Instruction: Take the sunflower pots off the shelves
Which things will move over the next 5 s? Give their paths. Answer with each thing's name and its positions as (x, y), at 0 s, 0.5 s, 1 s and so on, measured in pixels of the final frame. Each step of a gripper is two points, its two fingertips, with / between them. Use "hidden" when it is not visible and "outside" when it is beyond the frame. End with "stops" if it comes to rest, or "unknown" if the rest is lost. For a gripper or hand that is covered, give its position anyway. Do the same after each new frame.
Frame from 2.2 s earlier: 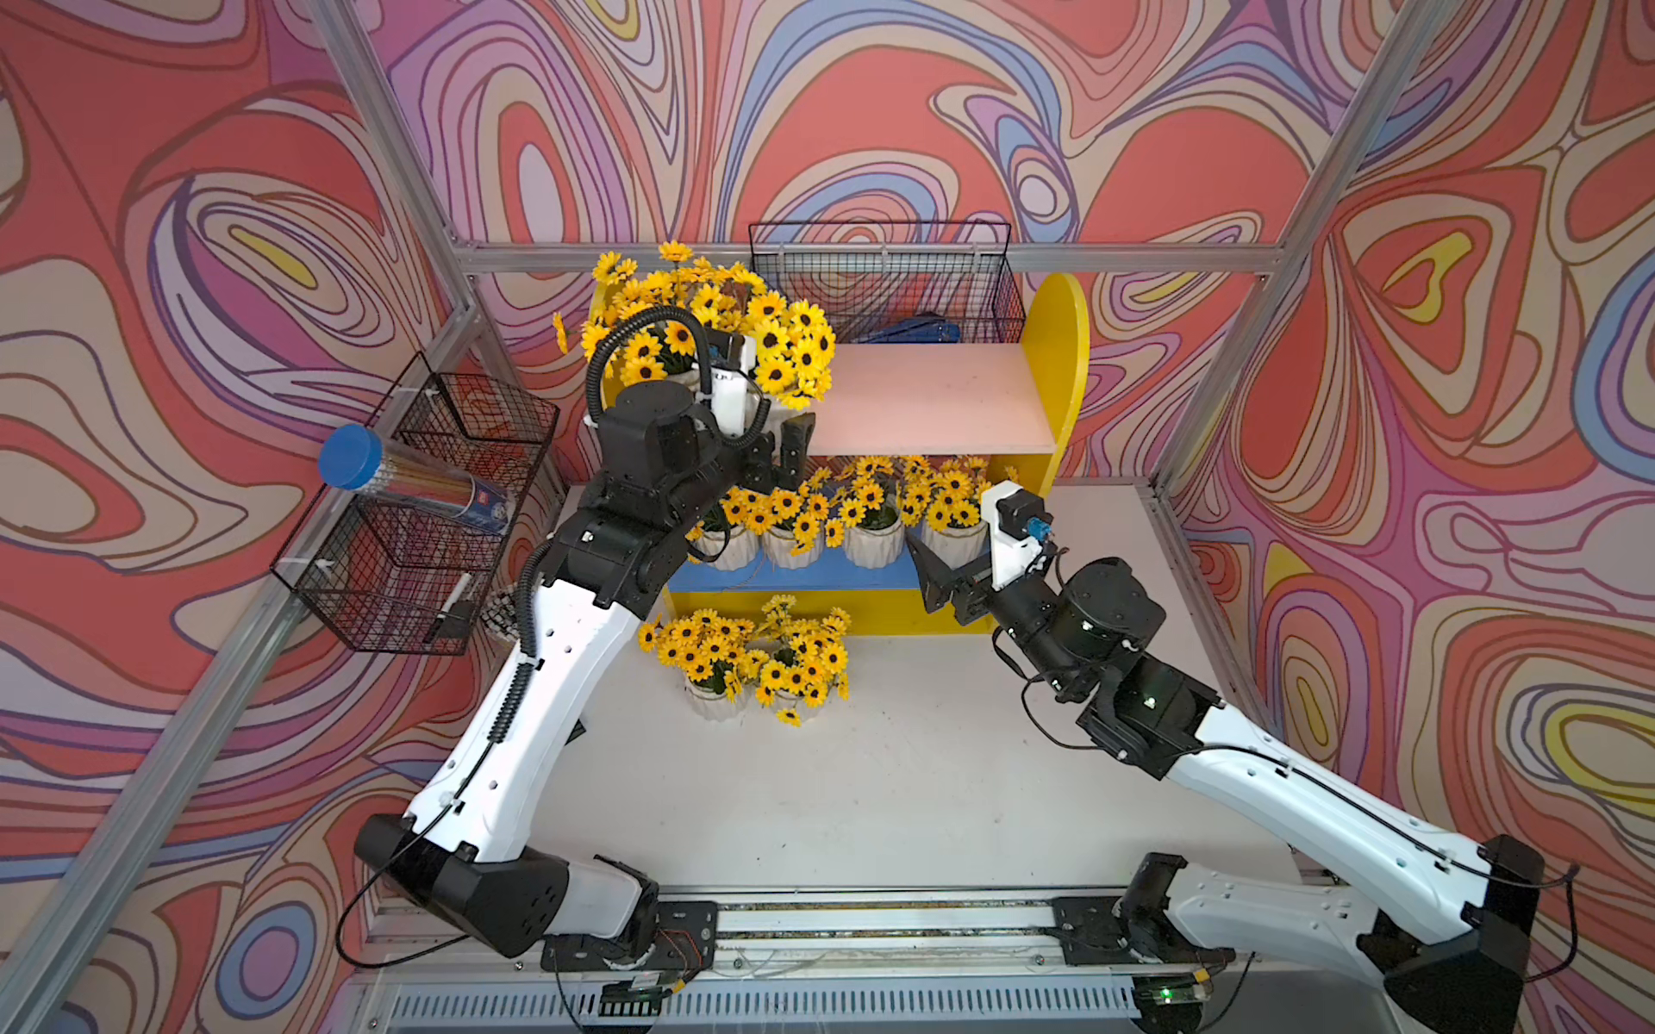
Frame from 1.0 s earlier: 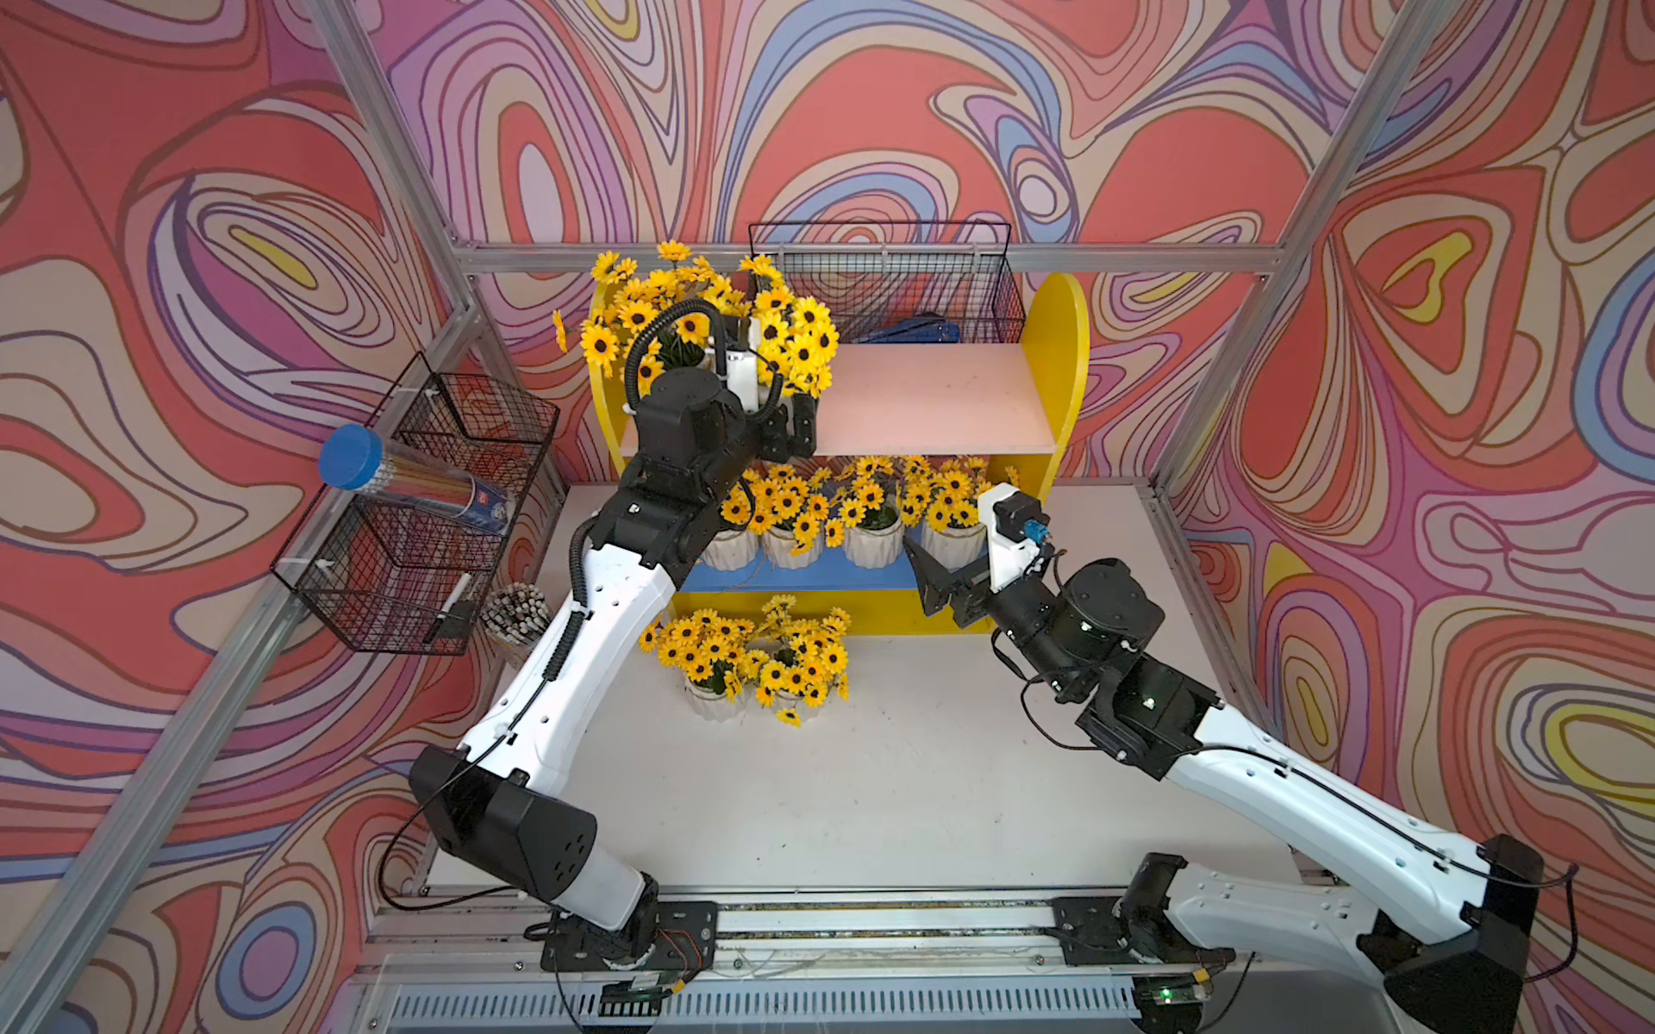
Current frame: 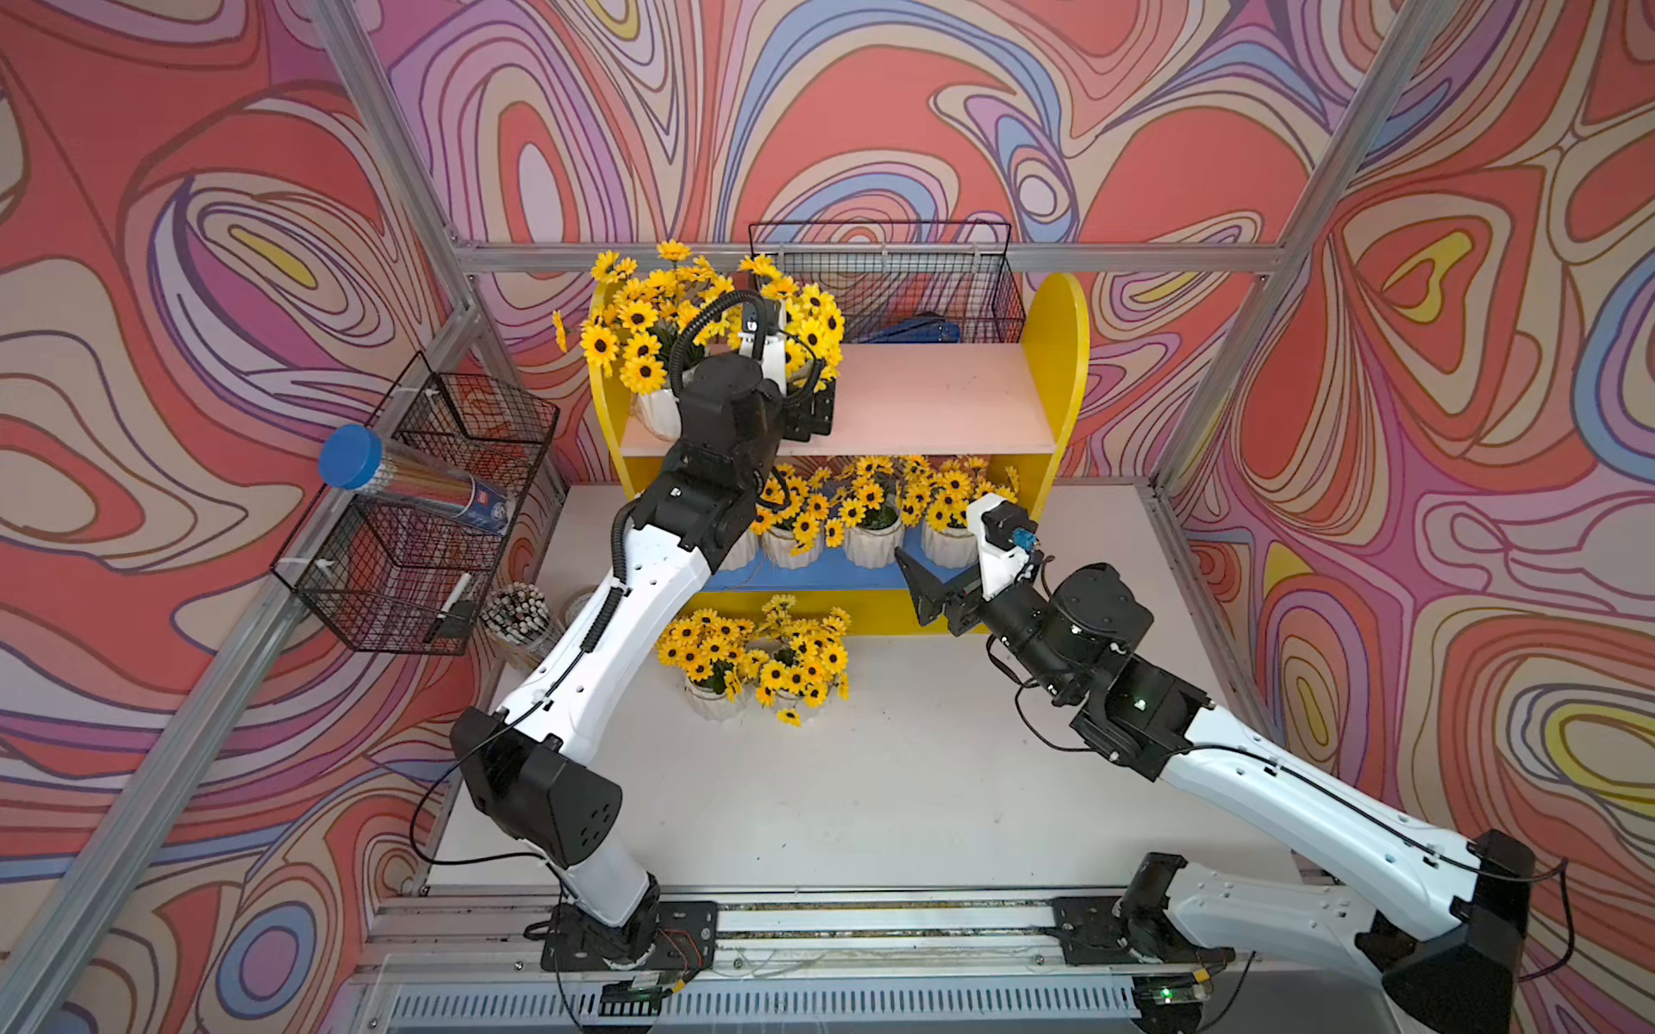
sunflower pot: (786, 346) (790, 347) (795, 349) (813, 352) (833, 357) (858, 383) (896, 506) (918, 615) (919, 663) (909, 668) (893, 669)
robot's left gripper: (743, 350)/(825, 362) (746, 348)/(823, 361) (755, 349)/(831, 366) (775, 355)/(849, 378) (809, 354)/(882, 384) (856, 380)/(928, 425) (883, 488)/(949, 548) (883, 613)/(937, 667) (899, 642)/(950, 686) (896, 651)/(948, 688) (871, 659)/(926, 687)
robot's right gripper: (898, 551)/(968, 509) (900, 552)/(969, 510) (908, 553)/(978, 514) (924, 543)/(997, 512) (935, 539)/(1008, 511) (962, 533)/(1036, 511) (1002, 531)/(1081, 526) (1060, 571)/(1135, 592) (1037, 588)/(1108, 602) (1026, 584)/(1096, 592) (1022, 582)/(1091, 589)

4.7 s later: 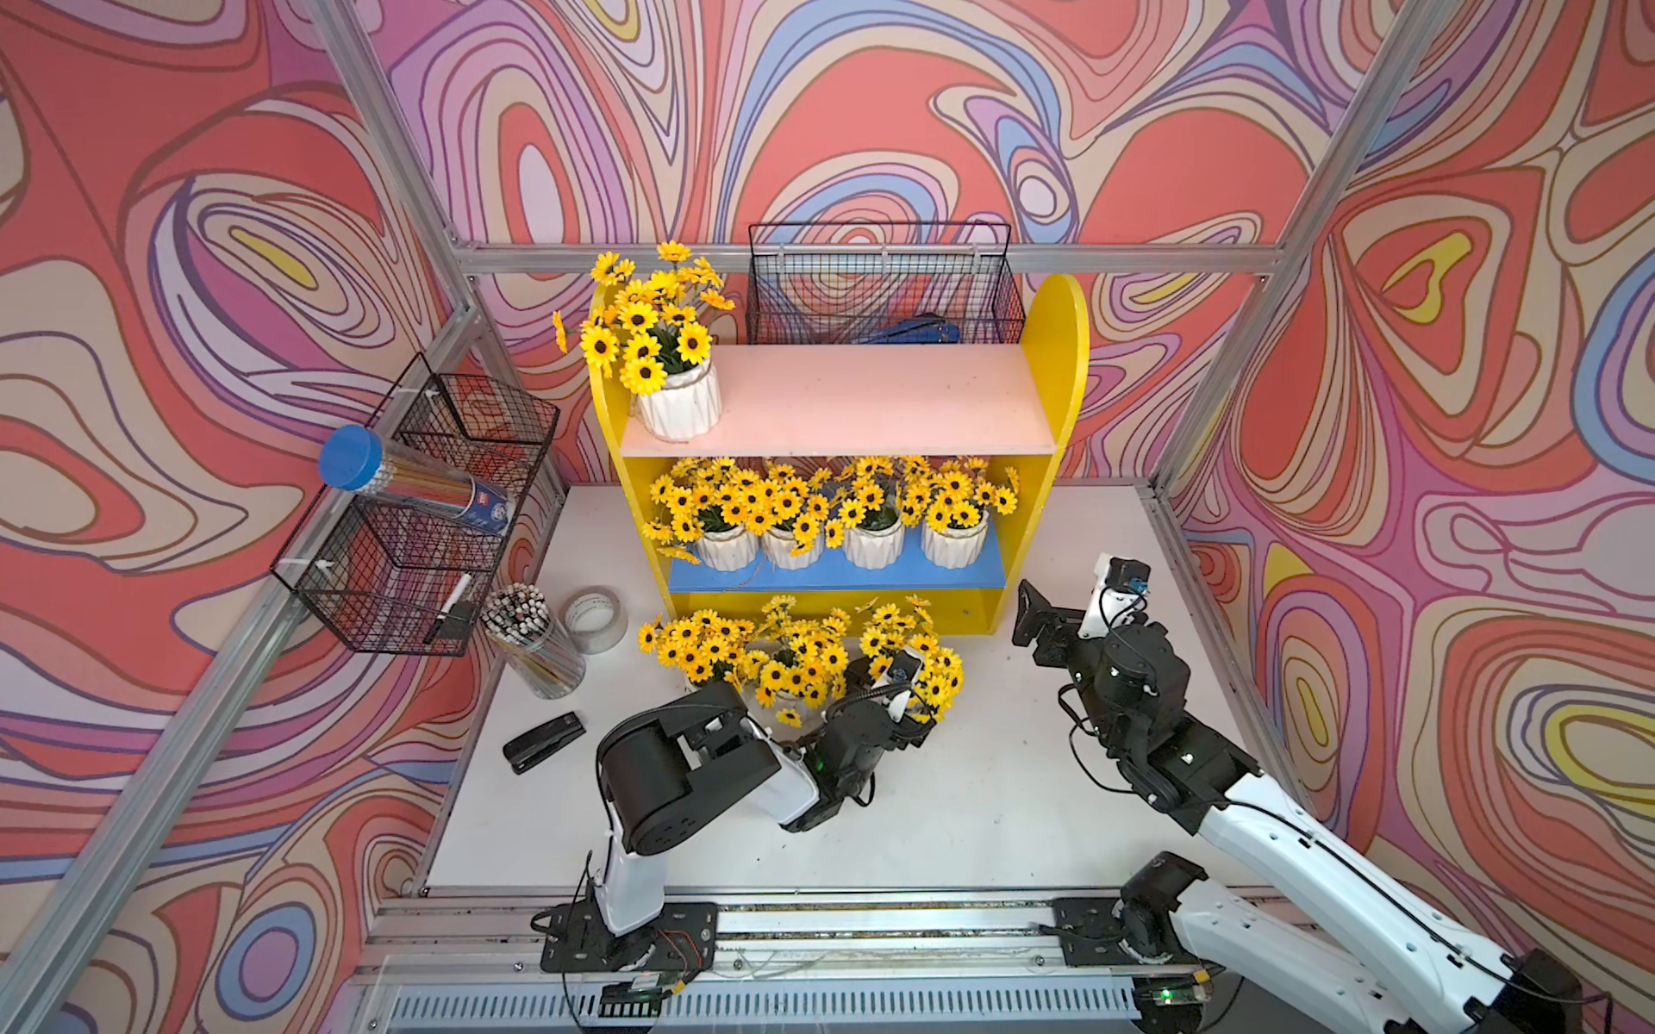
robot's left gripper: (884, 651)/(938, 685) (864, 659)/(921, 684) (856, 650)/(913, 670) (859, 666)/(916, 696) (844, 693)/(901, 725) (838, 727)/(897, 769) (819, 629)/(897, 676) (680, 526)/(772, 554) (632, 461)/(722, 481) (640, 432)/(723, 449) (636, 405)/(721, 424)
robot's right gripper: (1024, 583)/(1094, 590) (1022, 582)/(1091, 589) (1026, 583)/(1095, 589) (1014, 588)/(1083, 589) (1002, 592)/(1069, 590) (1001, 591)/(1068, 589) (986, 585)/(1047, 576) (971, 581)/(1029, 568) stops

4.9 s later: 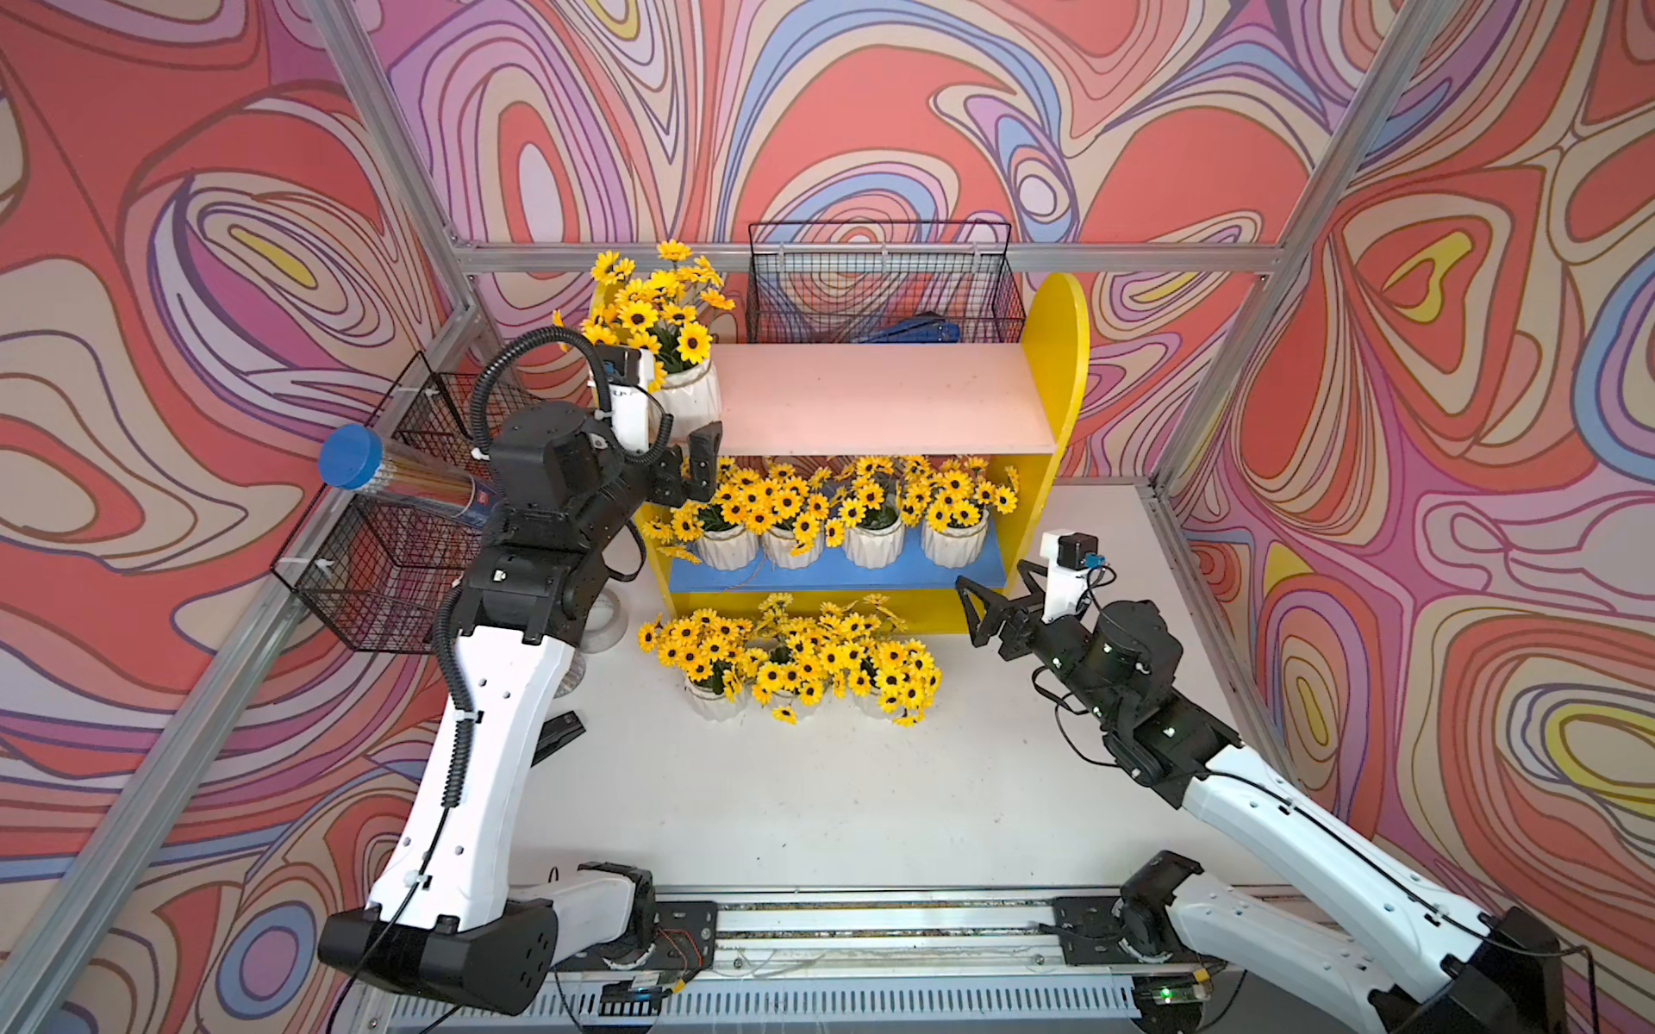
sunflower pot: (654, 341) (665, 333) (662, 333) (670, 328) (670, 328) (675, 325) (679, 322) (675, 317) (674, 315) (680, 321) (711, 328)
robot's left gripper: (635, 409)/(720, 427) (647, 394)/(729, 413) (633, 383)/(718, 400) (642, 361)/(727, 378) (640, 349)/(726, 367) (644, 344)/(728, 362) (647, 341)/(730, 359) (649, 332)/(721, 344) (645, 330)/(713, 341) (650, 337)/(717, 348) (677, 345)/(739, 360)

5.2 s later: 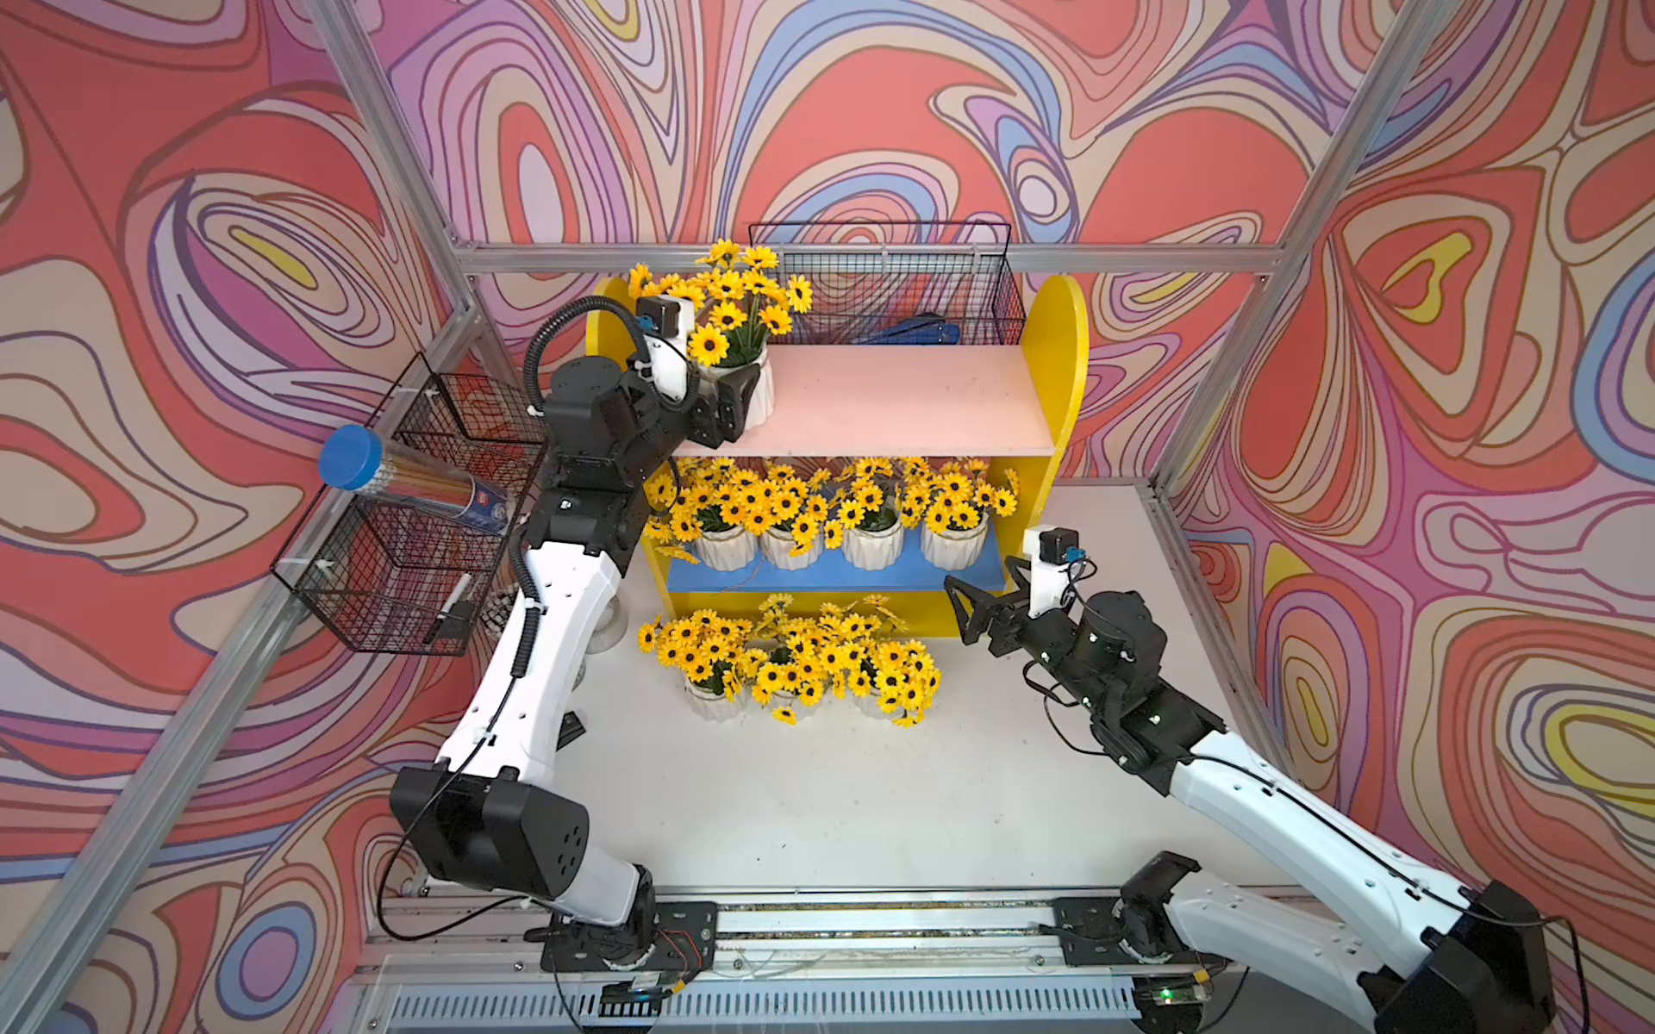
sunflower pot: (724, 331) (762, 336) (773, 339) (773, 338) (773, 335) (773, 334) (773, 333) (802, 340) (838, 331) (892, 400) (939, 503)
robot's left gripper: (698, 347)/(757, 368) (741, 350)/(791, 378) (743, 349)/(803, 388) (742, 349)/(804, 391) (750, 346)/(811, 384) (761, 346)/(813, 379) (763, 346)/(816, 380) (795, 355)/(847, 392) (818, 341)/(873, 384) (868, 393)/(921, 455) (911, 514)/(958, 588)
robot's right gripper: (947, 579)/(1005, 560) (947, 579)/(1005, 561) (946, 579)/(1005, 560) (941, 578)/(999, 559) (941, 578)/(999, 559) (940, 579)/(998, 559) (943, 579)/(1001, 559) (954, 571)/(1015, 554) (966, 564)/(1028, 551) (995, 563)/(1060, 560) (1037, 577)/(1106, 590)

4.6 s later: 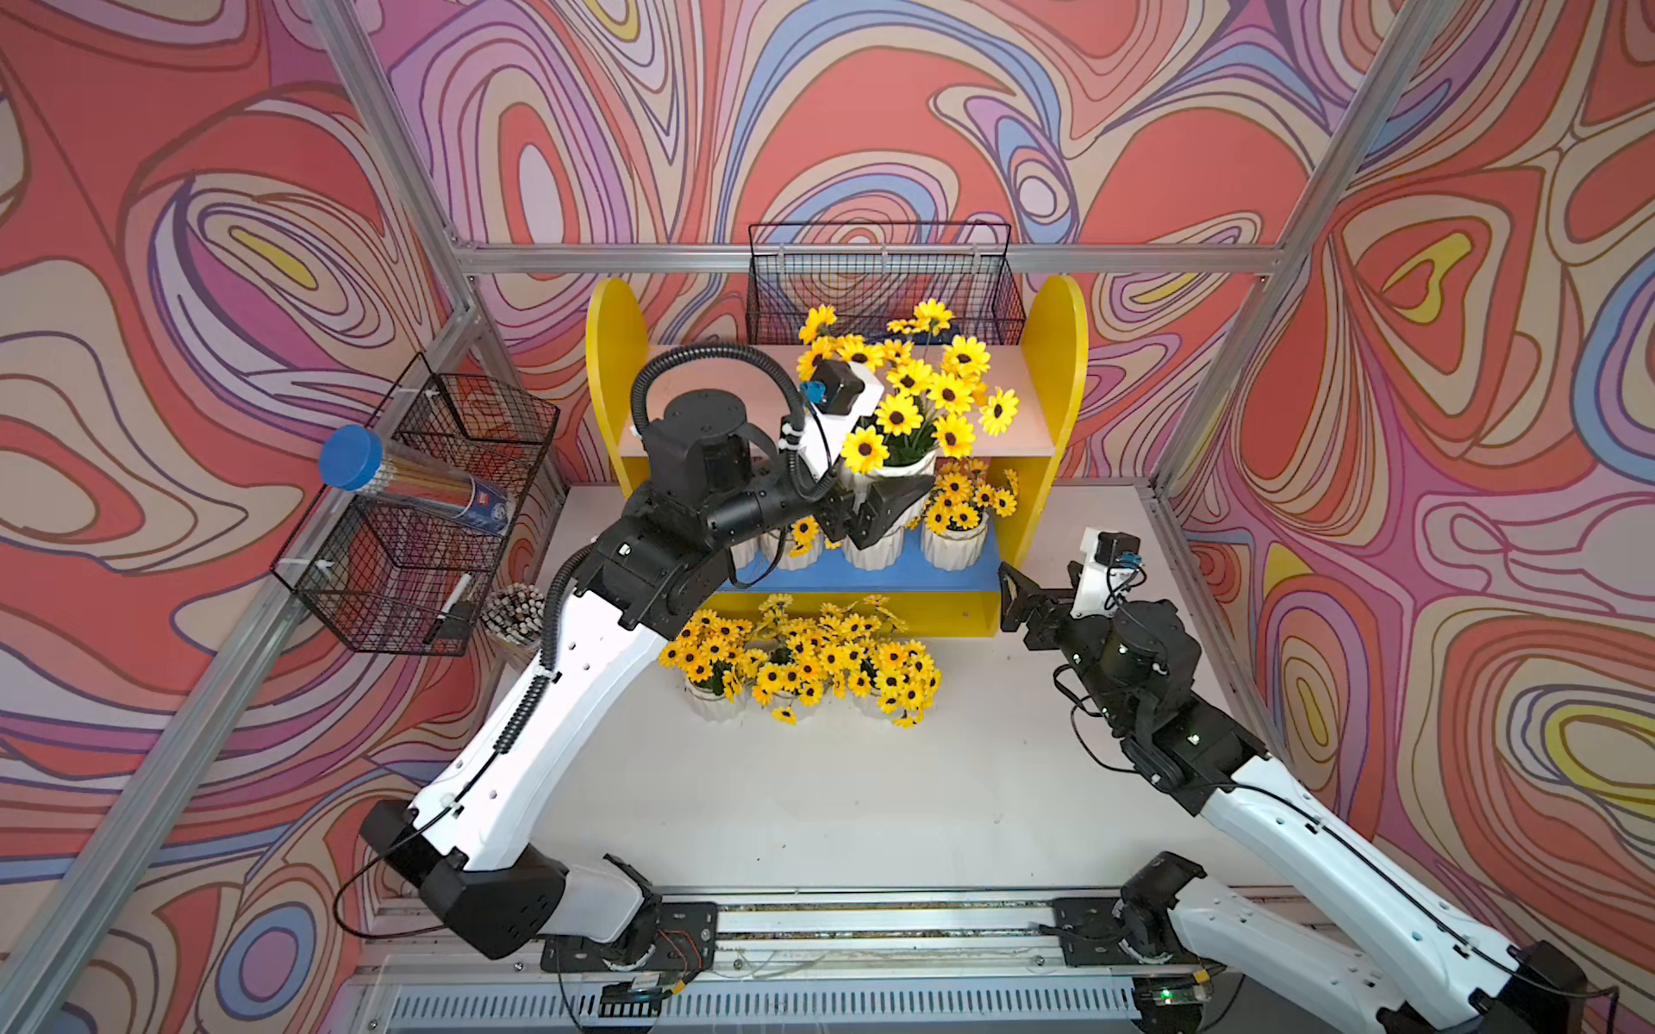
sunflower pot: (902, 414) (948, 526) (994, 620) (1006, 646) (996, 660) (984, 658) (976, 659) stops
robot's left gripper: (876, 411)/(929, 477) (923, 542)/(968, 618) (963, 607)/(1007, 671) (986, 647)/(1035, 699) (973, 657)/(1022, 701) (957, 651)/(1010, 687) (950, 652)/(1009, 686) (952, 656)/(1010, 697) (951, 634)/(1014, 684) (883, 570)/(959, 623) (728, 637)/(809, 671)
robot's right gripper: (1002, 565)/(1068, 565) (1050, 579)/(1119, 597) (1157, 579)/(1220, 626) (1173, 587)/(1226, 639) (1159, 579)/(1209, 626) (1150, 577)/(1199, 621) (1139, 576)/(1190, 618) (1125, 576)/(1177, 614) (1120, 577)/(1170, 613) (1104, 646)/(1105, 647) (1013, 717)/(1022, 727)

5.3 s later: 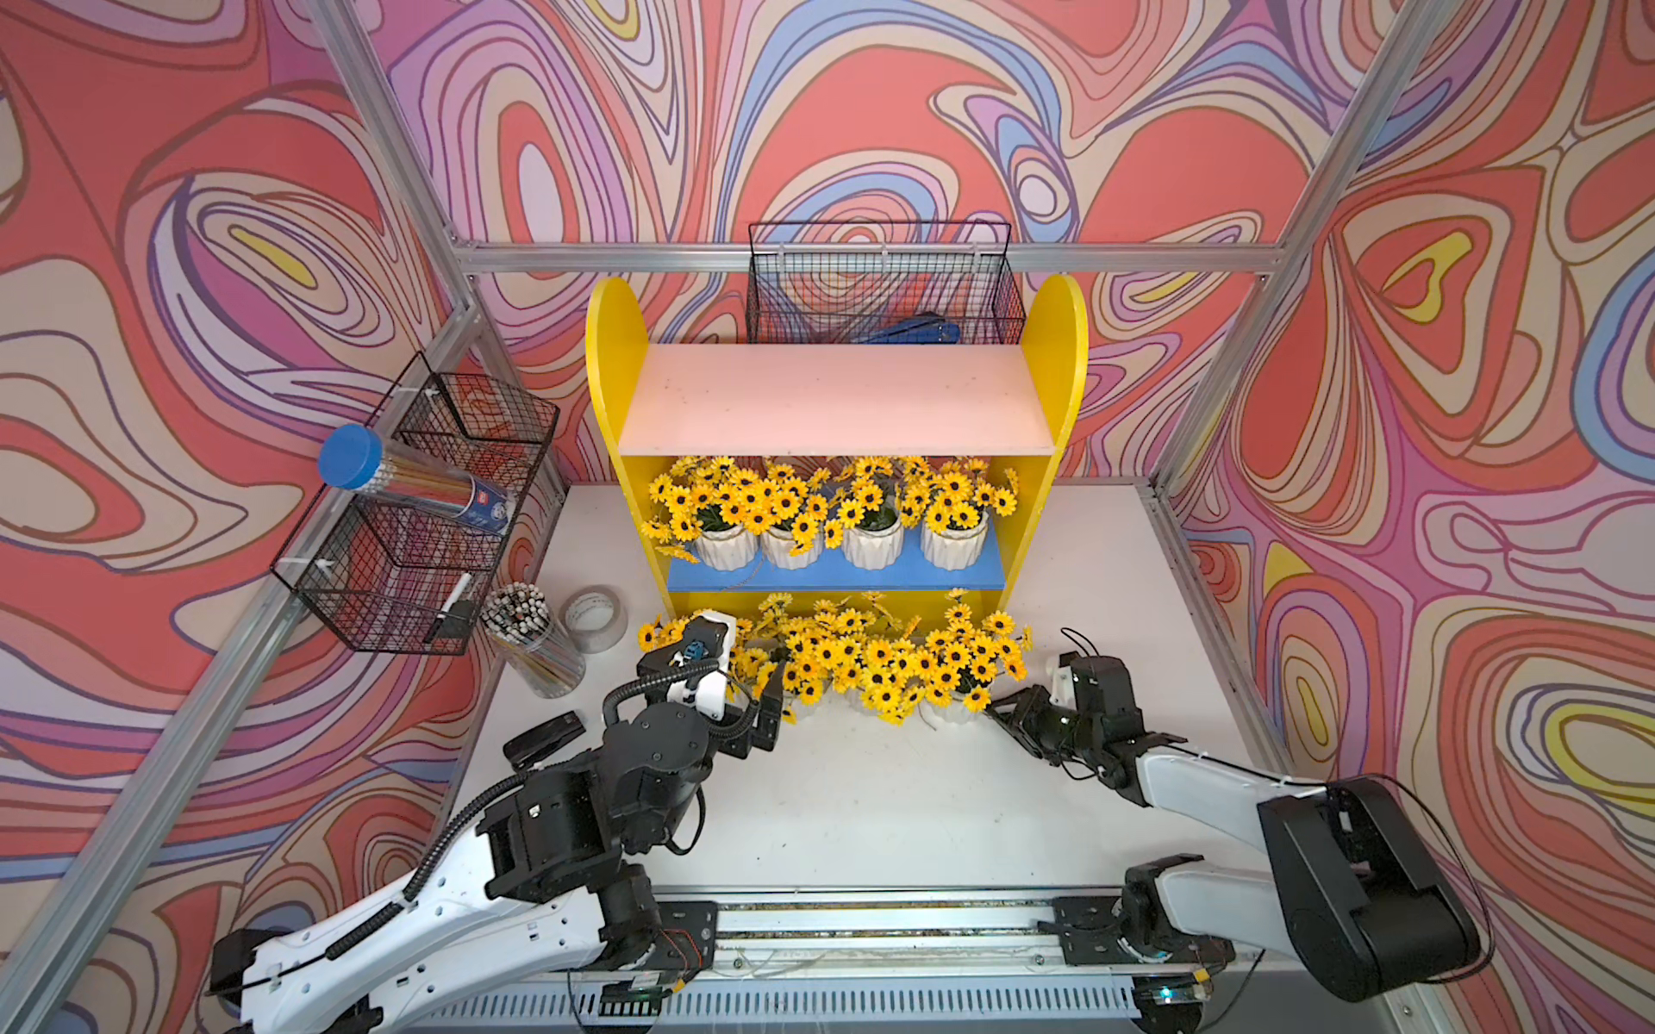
robot's right gripper: (987, 707)/(998, 718) (1018, 659)/(1036, 671) (971, 602)/(1010, 602) (917, 560)/(980, 560) (922, 536)/(986, 543) (921, 528)/(985, 532) (926, 516)/(985, 518) (925, 513)/(978, 514) (926, 516)/(978, 516) (927, 528)/(979, 525) (930, 542)/(982, 535)

